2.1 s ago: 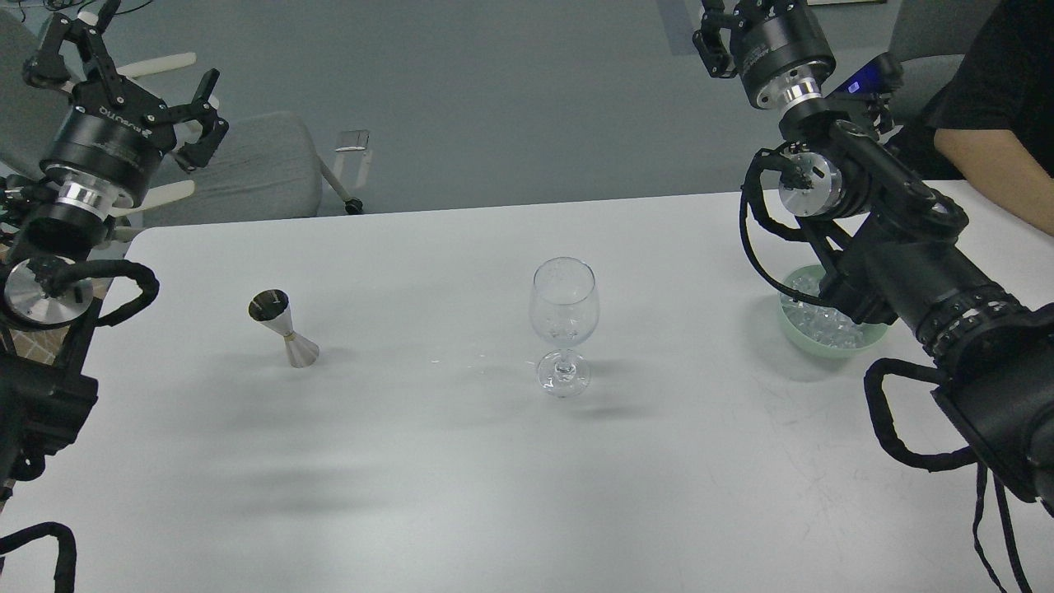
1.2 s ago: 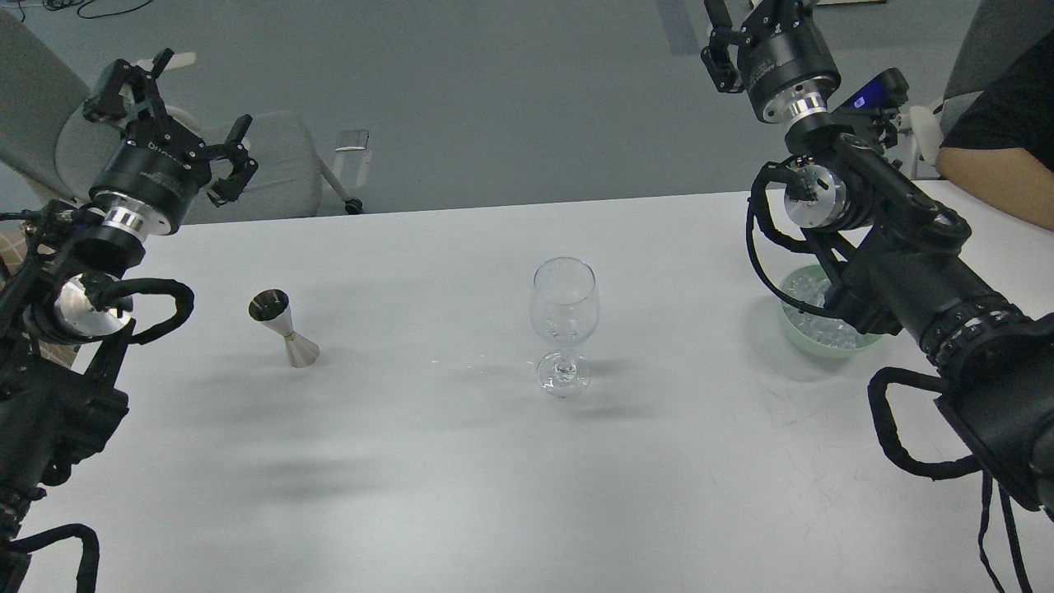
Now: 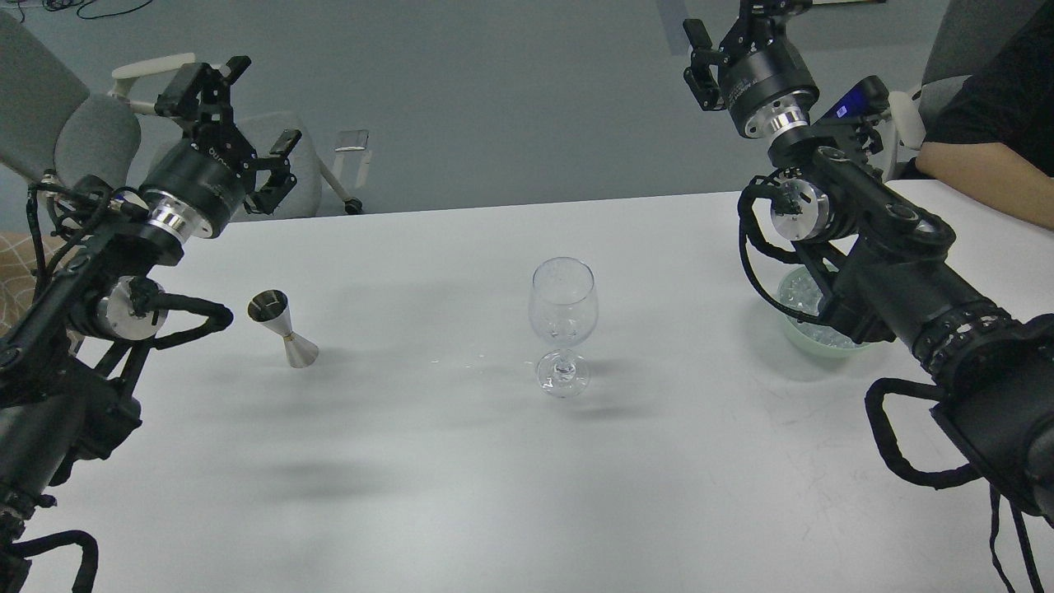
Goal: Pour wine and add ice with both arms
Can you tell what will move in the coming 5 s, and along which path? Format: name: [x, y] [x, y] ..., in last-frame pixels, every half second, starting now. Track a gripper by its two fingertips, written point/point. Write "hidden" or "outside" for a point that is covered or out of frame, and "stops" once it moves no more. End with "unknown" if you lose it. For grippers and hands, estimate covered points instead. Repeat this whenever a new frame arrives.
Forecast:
steel jigger: [285, 329] [285, 329] [285, 329] [285, 329] [285, 329] [285, 329] [285, 329] [285, 329] [282, 327] [273, 313] [270, 292]
robot's left gripper: [240, 54]/[291, 122] [133, 49]/[223, 111] [100, 243]/[196, 272] [154, 341]/[239, 356] [203, 379]/[279, 384] [255, 342]/[325, 354] [262, 330]/[329, 339] [267, 316]/[330, 323] [276, 304]/[308, 307] [281, 304]/[281, 304] [272, 271]/[272, 271]
robot's right gripper: outside/[690, 21] outside/[690, 23] outside/[688, 27] outside/[686, 29] outside/[688, 35] outside/[689, 38] outside/[686, 46] stops

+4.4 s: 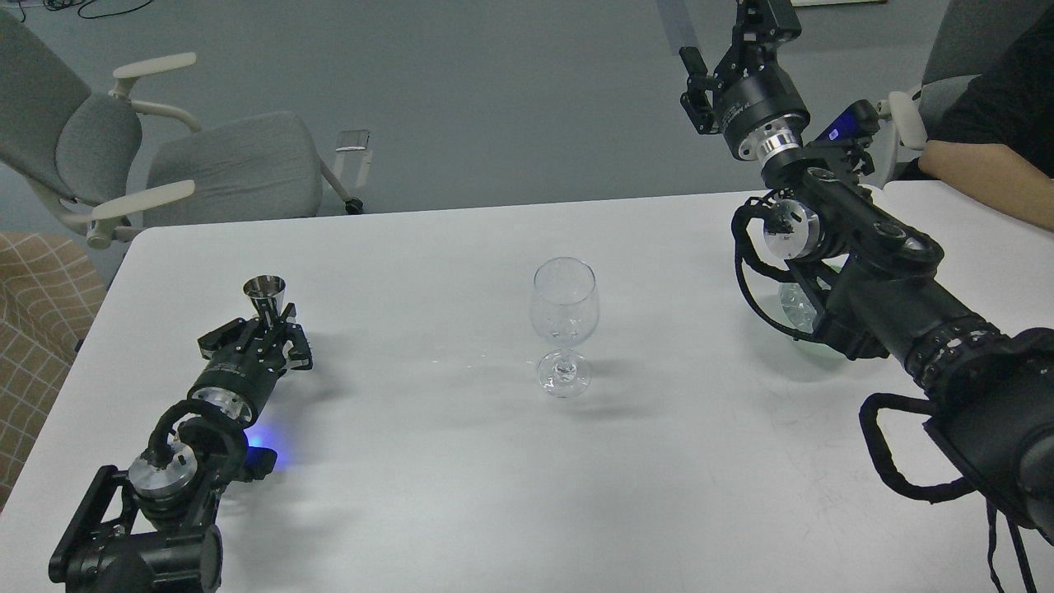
steel jigger: [273, 315] [267, 295] [302, 261] [338, 228] [384, 219] [447, 248] [484, 268] [501, 264] [499, 253] [495, 241] [491, 236]
robot's left gripper: [282, 305]/[282, 305] [275, 276]/[275, 276] [278, 225]/[278, 225] [335, 191]/[335, 191] [414, 214]/[414, 214] [482, 236]/[482, 236] [503, 255]/[503, 255] [521, 247]/[521, 247] [519, 234]/[519, 234] [508, 225]/[508, 225] [503, 219]/[503, 219]
robot's right gripper: outside/[687, 50] outside/[688, 51] [744, 1]/[702, 67] [763, 23]/[722, 87] [764, 36]/[723, 98] [764, 38]/[723, 100] [763, 45]/[723, 106] stops

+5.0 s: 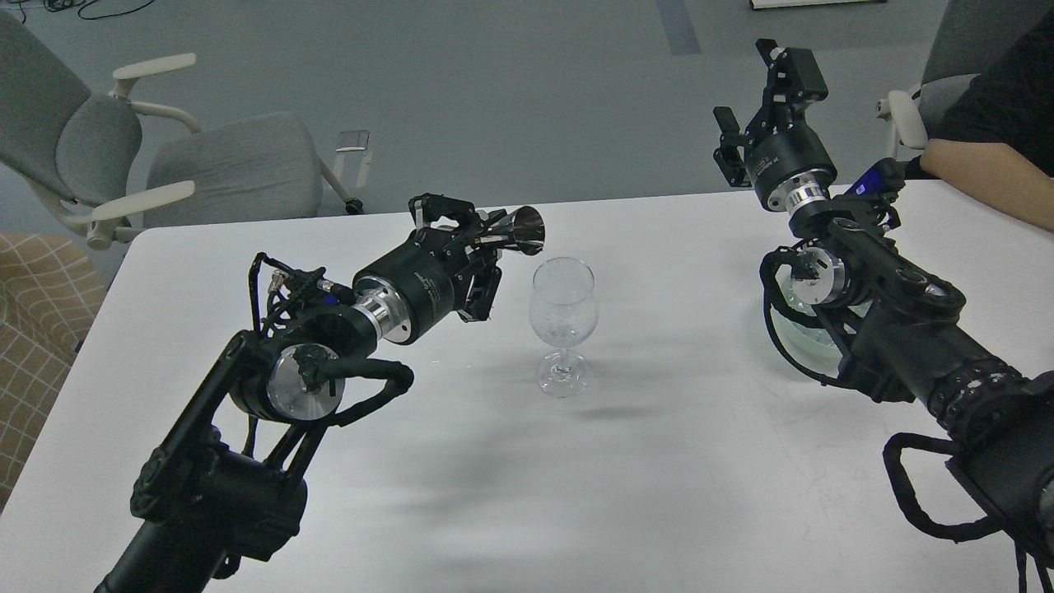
steel jigger: [491, 236] [496, 239] [484, 236] [485, 241] [486, 235] [489, 220] [479, 200] [419, 160] [247, 197] [234, 257] [245, 306]
robot's left gripper: [503, 219]/[503, 219] [505, 219]/[505, 219] [494, 214]/[494, 214] [493, 216]/[493, 216] [499, 212]/[499, 212] [508, 190]/[508, 190] [500, 179]/[500, 179] [415, 122]/[419, 129] [252, 186]/[260, 190] [244, 248]/[253, 251] [242, 294]/[265, 299]

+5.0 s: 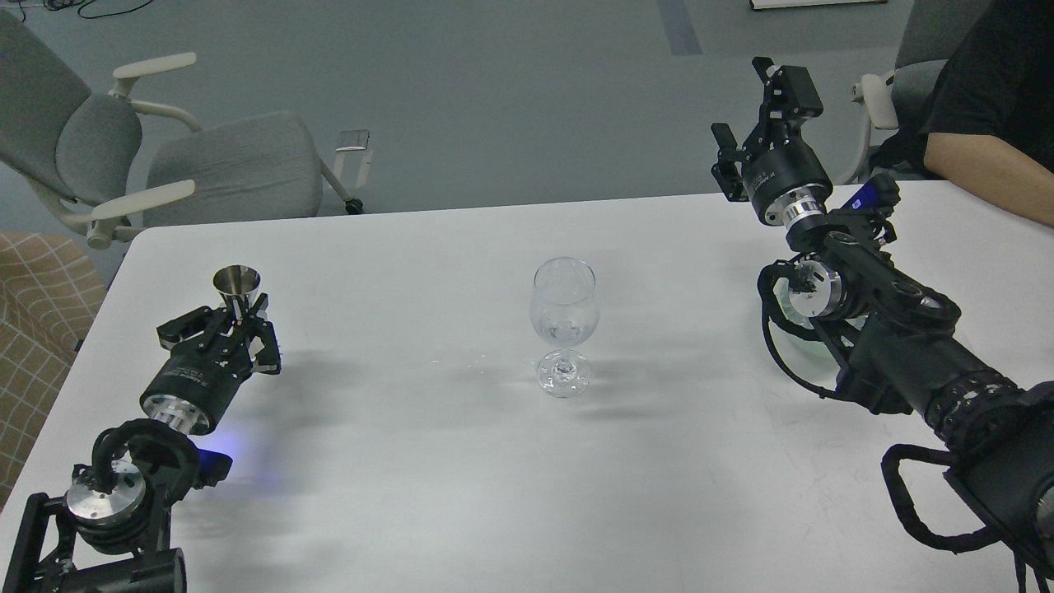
steel jigger: [245, 305] [247, 333] [249, 341] stops
robot's left gripper: [242, 293]/[265, 299] [239, 305]/[267, 311] [224, 305]/[279, 317] [212, 323]/[281, 340] [152, 362]/[227, 385] outside/[45, 314] outside/[39, 166] [73, 31]/[152, 92] [117, 44]/[192, 102] [129, 54]/[203, 111] [128, 55]/[202, 112]
robot's right gripper: [757, 66]/[718, 126] [758, 74]/[719, 134] [758, 74]/[719, 133] [757, 74]/[718, 133] [761, 71]/[722, 130] [750, 67]/[713, 127] [771, 49]/[746, 112] [834, 95]/[846, 140] [839, 258]/[890, 243] [819, 309]/[869, 288] [788, 322]/[832, 303]

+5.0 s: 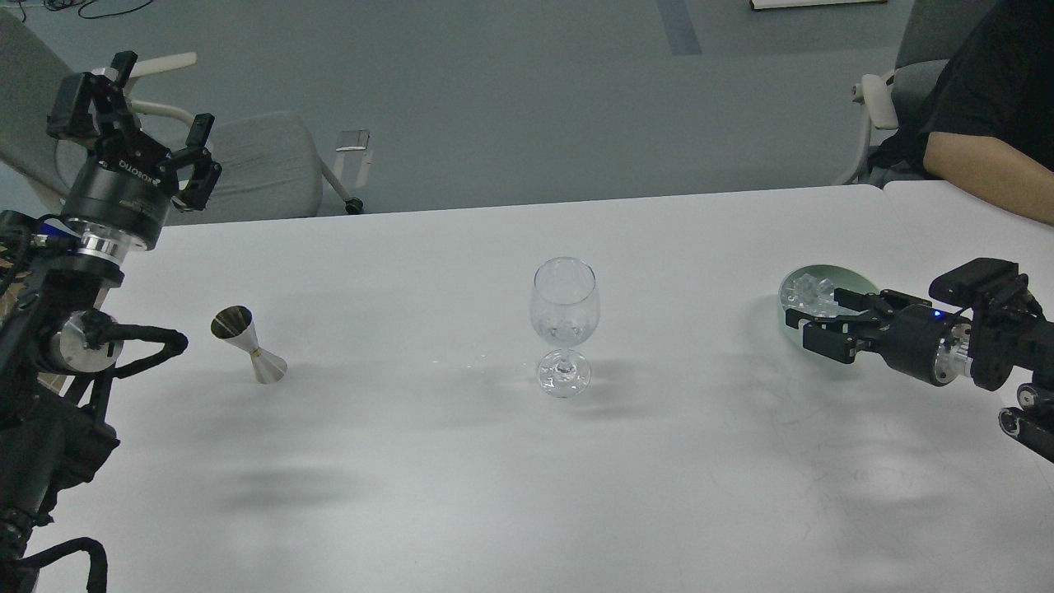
clear ice cube: [823, 306] [823, 306] [823, 306] [823, 306] [824, 304] [861, 265] [821, 178] [666, 171] [572, 243] [548, 267] [545, 280]
robot's right gripper: [789, 322]/[832, 304] [804, 320]/[841, 305] [810, 318]/[843, 305] [808, 318]/[836, 307] [818, 312]/[826, 309] [854, 281]/[858, 279] [813, 168]/[817, 166] [651, 188]/[654, 185] [569, 258]/[572, 254] [545, 283]/[548, 277] [538, 291]/[547, 275]

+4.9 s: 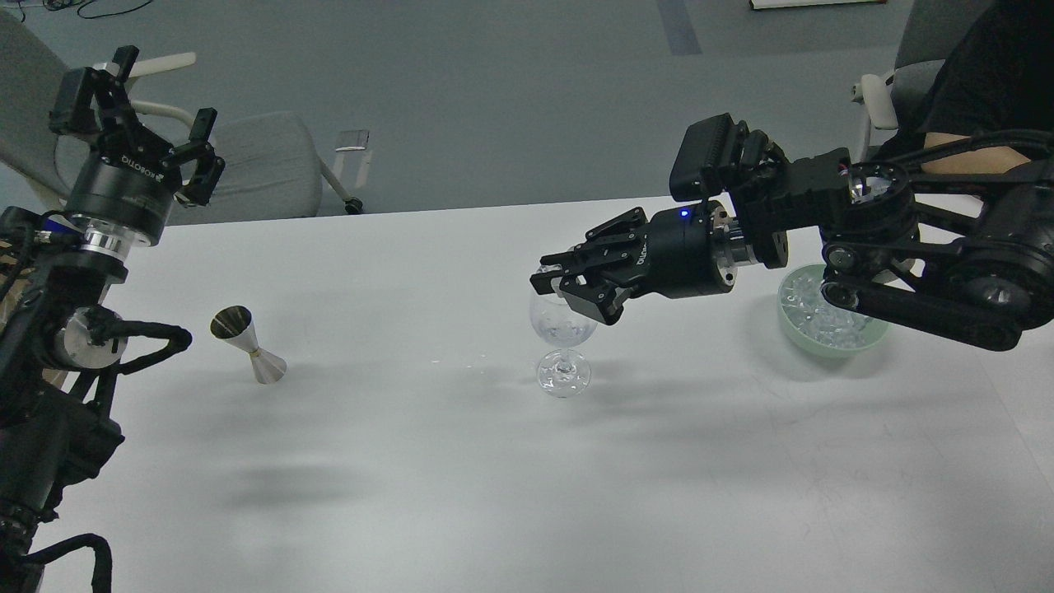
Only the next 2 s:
clear ice cube: [543, 273] [555, 313] [558, 317] [561, 321] [563, 324]
robot's left gripper: [129, 50]/[204, 106] [129, 50]/[204, 107] [126, 48]/[202, 105] [97, 34]/[184, 89] outside/[235, 52]
robot's right gripper: [540, 289]/[548, 276] [527, 297]/[542, 270] [531, 265]/[566, 214] outside outside

